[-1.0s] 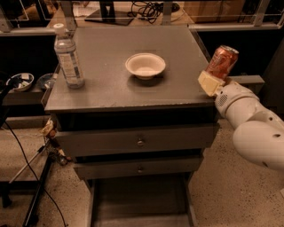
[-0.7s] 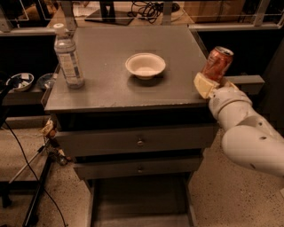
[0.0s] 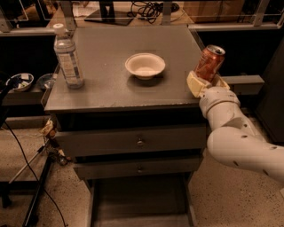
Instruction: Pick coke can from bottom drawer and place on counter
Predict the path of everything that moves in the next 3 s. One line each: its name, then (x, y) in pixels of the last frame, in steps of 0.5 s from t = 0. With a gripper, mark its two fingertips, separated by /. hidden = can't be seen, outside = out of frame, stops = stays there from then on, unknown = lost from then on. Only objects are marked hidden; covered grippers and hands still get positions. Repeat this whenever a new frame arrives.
red coke can: (209, 66) (205, 70) (202, 74) (198, 76) (193, 75) (195, 75) (197, 75)
robot gripper: (191, 73)/(217, 75) (189, 76)/(215, 79) (186, 79)/(213, 83) (183, 81)/(210, 84) (178, 79)/(205, 82) (180, 79)/(207, 83) (182, 79)/(209, 83)

